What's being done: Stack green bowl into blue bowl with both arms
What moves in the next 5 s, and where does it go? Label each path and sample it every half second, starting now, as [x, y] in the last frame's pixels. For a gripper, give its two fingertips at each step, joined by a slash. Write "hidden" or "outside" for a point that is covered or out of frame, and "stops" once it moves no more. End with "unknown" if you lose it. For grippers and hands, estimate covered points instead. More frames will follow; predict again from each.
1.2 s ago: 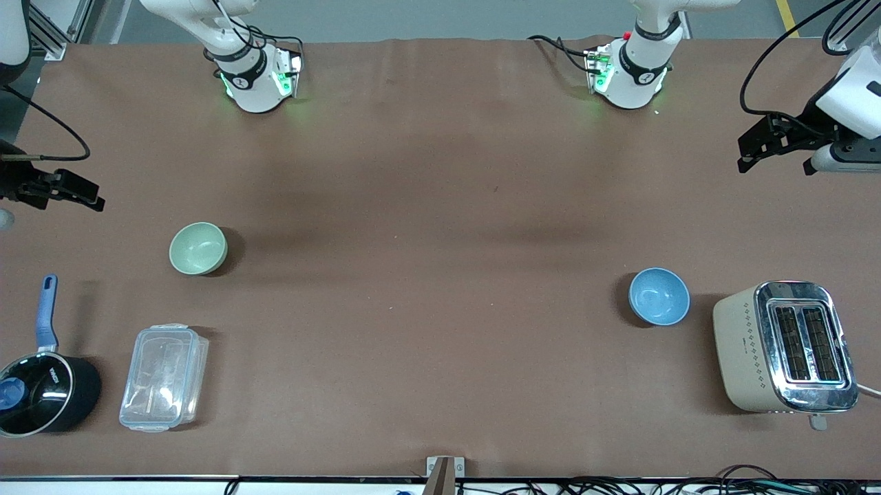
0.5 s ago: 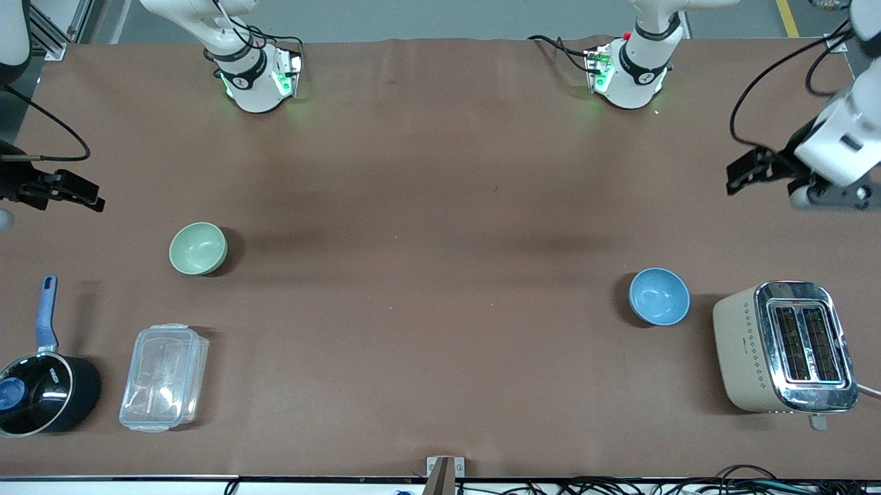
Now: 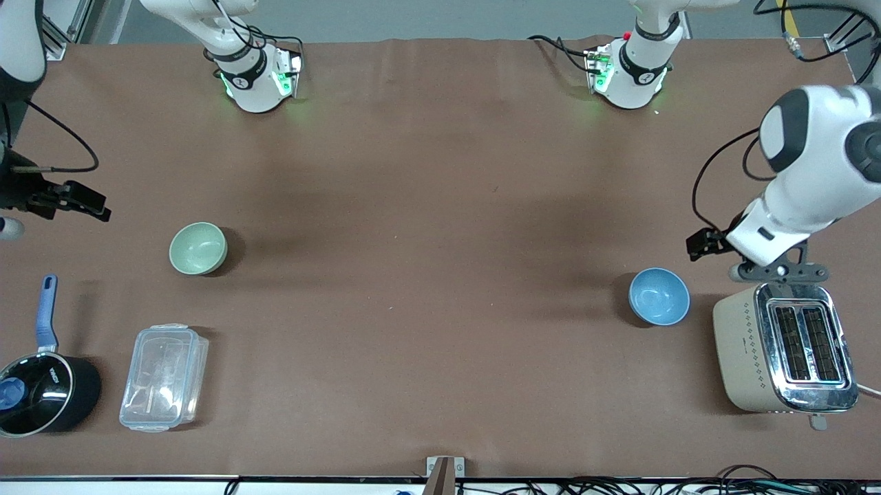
green bowl: [198, 249] [198, 249] [198, 249] [198, 249] [198, 249] [198, 248] [197, 249] [203, 263] [282, 268] [382, 259] [397, 260]
blue bowl: [659, 297] [659, 297] [659, 297] [651, 297] [611, 299] [533, 286] [444, 267] [416, 265] [416, 265] [416, 265] hidden
robot's left gripper: [694, 258]/[742, 259] [670, 295]/[711, 296] [655, 301]/[690, 302] [662, 303]/[681, 303] [648, 306]/[650, 306] [558, 286]/[560, 286] [463, 260]/[465, 260] [439, 262]/[442, 261] [449, 287]/[478, 278] [565, 297]/[609, 282] [694, 248]/[752, 242]
robot's right gripper: [56, 215]/[107, 217] [72, 235]/[116, 237] [102, 244]/[141, 243] [136, 256]/[170, 255] [161, 257]/[189, 255] [178, 251]/[190, 250] [173, 251]/[175, 250] [182, 261]/[183, 262] [260, 263]/[262, 264] [357, 253]/[359, 254] [389, 252]/[392, 252]

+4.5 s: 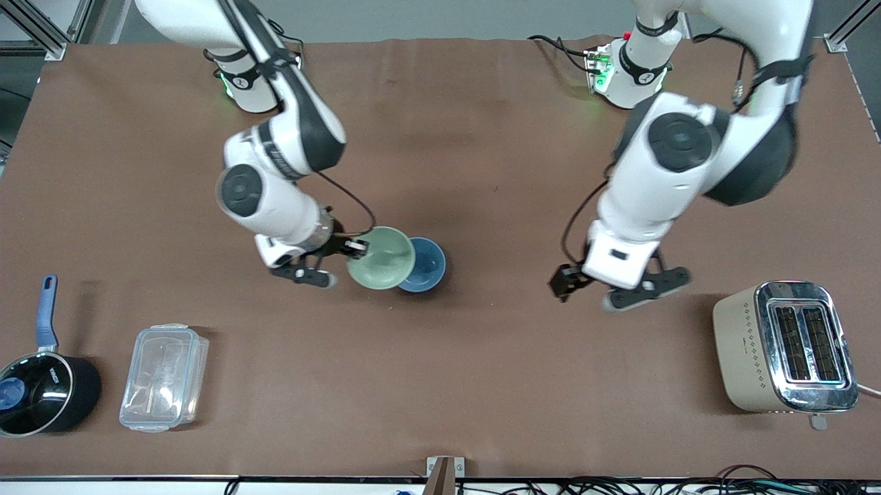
green bowl: [381, 258] [396, 260] [410, 262] stops
robot's left gripper: [559, 298]/[602, 282] [689, 252]/[747, 245] [749, 194]/[810, 194] [750, 172]/[810, 173] stops
robot's right gripper: [353, 253]/[355, 253] [389, 251]/[391, 252] [390, 254]/[394, 255] [382, 253]/[401, 257] [347, 263]/[382, 274] [212, 268]/[251, 281] [120, 260]/[162, 274] [38, 202]/[87, 215] [16, 182]/[68, 195] [15, 175]/[70, 185] [10, 177]/[67, 184]

